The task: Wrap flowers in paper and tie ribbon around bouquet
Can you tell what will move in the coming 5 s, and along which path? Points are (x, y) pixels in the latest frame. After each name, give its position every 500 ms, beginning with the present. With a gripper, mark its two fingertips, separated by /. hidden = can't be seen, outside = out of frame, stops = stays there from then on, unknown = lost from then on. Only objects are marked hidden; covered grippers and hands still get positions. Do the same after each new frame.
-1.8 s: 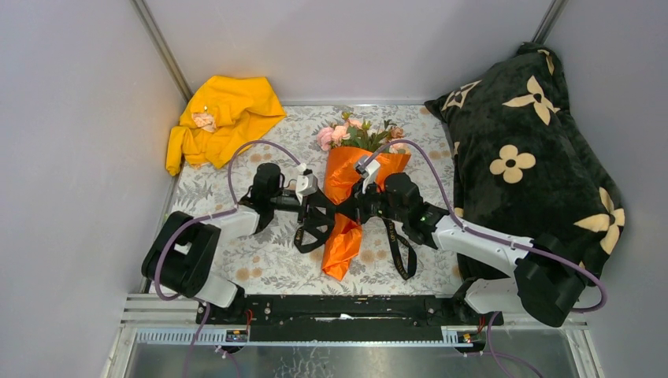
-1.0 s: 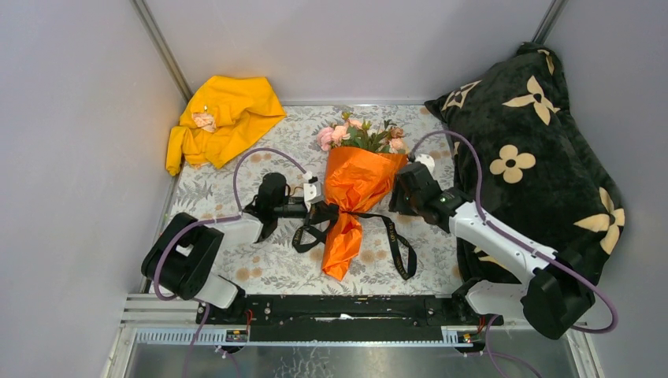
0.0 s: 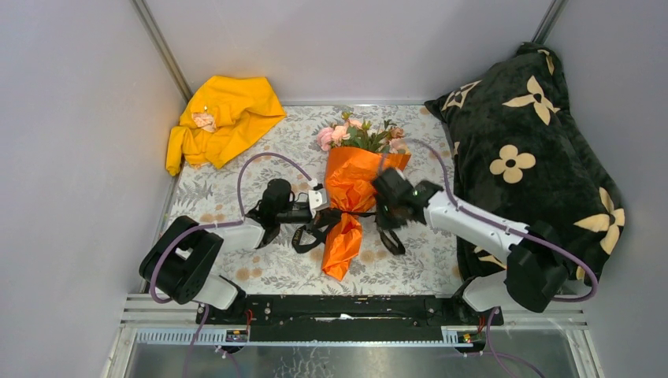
black ribbon: (348, 230) (342, 226) (337, 222) (333, 219) (333, 222) (333, 224) (333, 224) (332, 225) (330, 227) (327, 230) (330, 238)
robot's left gripper: (343, 219)/(343, 219) (339, 222)/(339, 222) (338, 225)/(338, 225) (338, 225)/(338, 225) (339, 225)/(339, 225) (310, 169)/(311, 193) (315, 180)/(301, 199) (324, 210)/(318, 220) (323, 210)/(323, 210) (304, 219)/(304, 219) (361, 263)/(361, 263)
robot's right gripper: (379, 230)/(379, 230) (294, 173)/(304, 171) (335, 181)/(351, 169) (330, 215)/(337, 203) (330, 221)/(330, 221) (334, 215)/(334, 215) (335, 215)/(335, 215) (335, 215)/(335, 215) (336, 215)/(336, 215) (339, 209)/(339, 209) (343, 198)/(343, 198)

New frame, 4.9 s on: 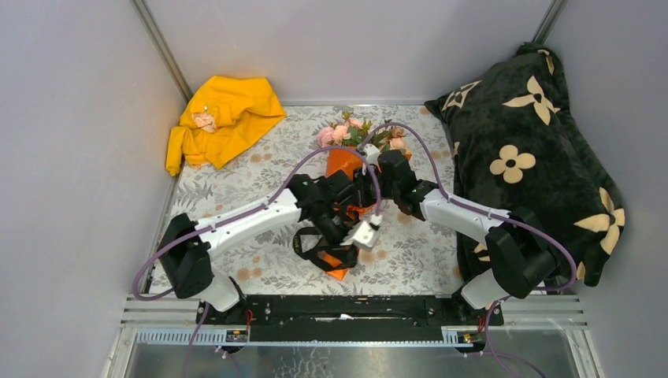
black ribbon: (328, 237) (342, 241) (352, 244) (348, 241) (348, 239) (347, 239) (346, 241) stops
robot's left gripper: (349, 265)/(349, 265) (406, 278)/(406, 278) (379, 240)/(372, 266) (331, 195)/(338, 211) (335, 197)/(341, 206) (339, 205)/(339, 205) (334, 209)/(334, 209) (334, 205)/(334, 205) (336, 205)/(336, 205) (341, 212)/(341, 212) (342, 212)/(342, 212)
robot's right gripper: (342, 199)/(342, 199) (342, 196)/(342, 196) (342, 197)/(342, 197) (336, 199)/(336, 199) (332, 199)/(332, 199) (329, 196)/(329, 196) (341, 202)/(347, 199) (339, 213)/(339, 213) (345, 212)/(346, 212) stops

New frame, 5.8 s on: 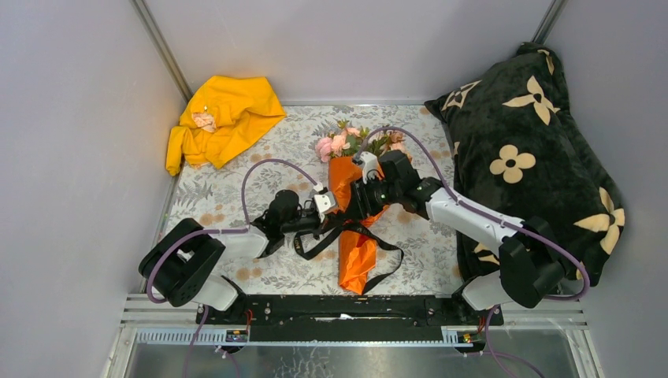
robot's left gripper: (345, 220)/(345, 220) (344, 218)/(344, 218) (345, 218)/(345, 218) (345, 218)/(345, 218) (344, 217)/(344, 217) (343, 215)/(343, 215) (343, 214)/(343, 214) (337, 205)/(346, 214) (347, 209)/(347, 209) (342, 213)/(342, 213) (341, 224)/(341, 224)
robot's right gripper: (345, 215)/(352, 211) (351, 213)/(352, 212) (346, 220)/(347, 219) (350, 219)/(351, 219) (344, 224)/(346, 222) (344, 227)/(345, 226) (348, 219)/(348, 219) (351, 219)/(351, 219) (353, 220)/(353, 219) (360, 213)/(360, 213) (362, 207)/(362, 207)

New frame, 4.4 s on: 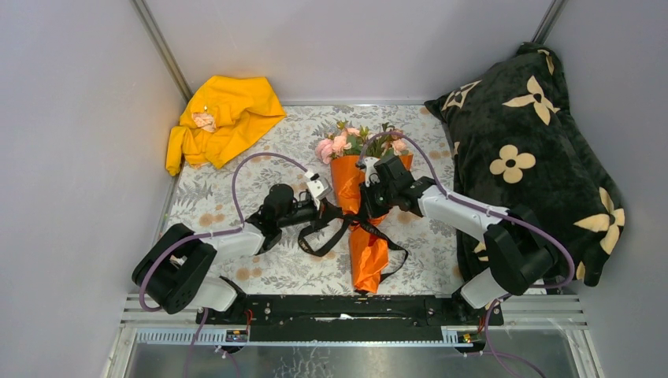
robot's left gripper: (343, 211)/(343, 211) (341, 223)/(341, 223) (337, 222)/(339, 244) (356, 219)/(357, 229) (358, 212)/(359, 221) (358, 213)/(359, 218) (360, 222)/(360, 222) (358, 229)/(358, 229) stops

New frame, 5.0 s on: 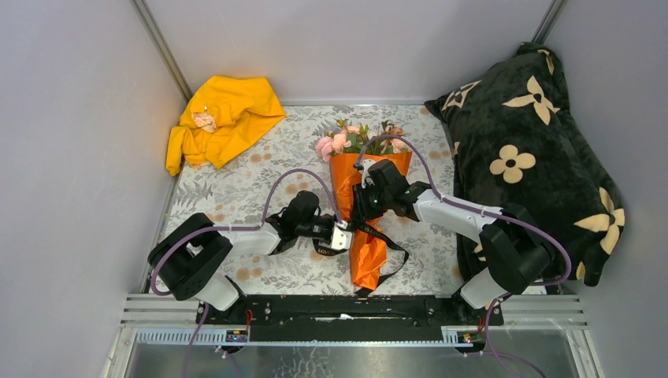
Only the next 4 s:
robot's left gripper: (356, 232)/(356, 232) (354, 225)/(350, 242) (339, 216)/(338, 243) (338, 229)/(338, 229) (323, 235)/(323, 235) (319, 226)/(319, 226) (318, 227)/(318, 227) (315, 217)/(314, 247) (239, 190)/(266, 189)
robot's right gripper: (351, 217)/(356, 215) (354, 214)/(354, 214) (355, 211)/(355, 211) (360, 206)/(360, 206) (394, 218)/(394, 218) (402, 226)/(402, 226) (400, 228)/(400, 228) (406, 203)/(430, 213) (438, 196)/(465, 209)

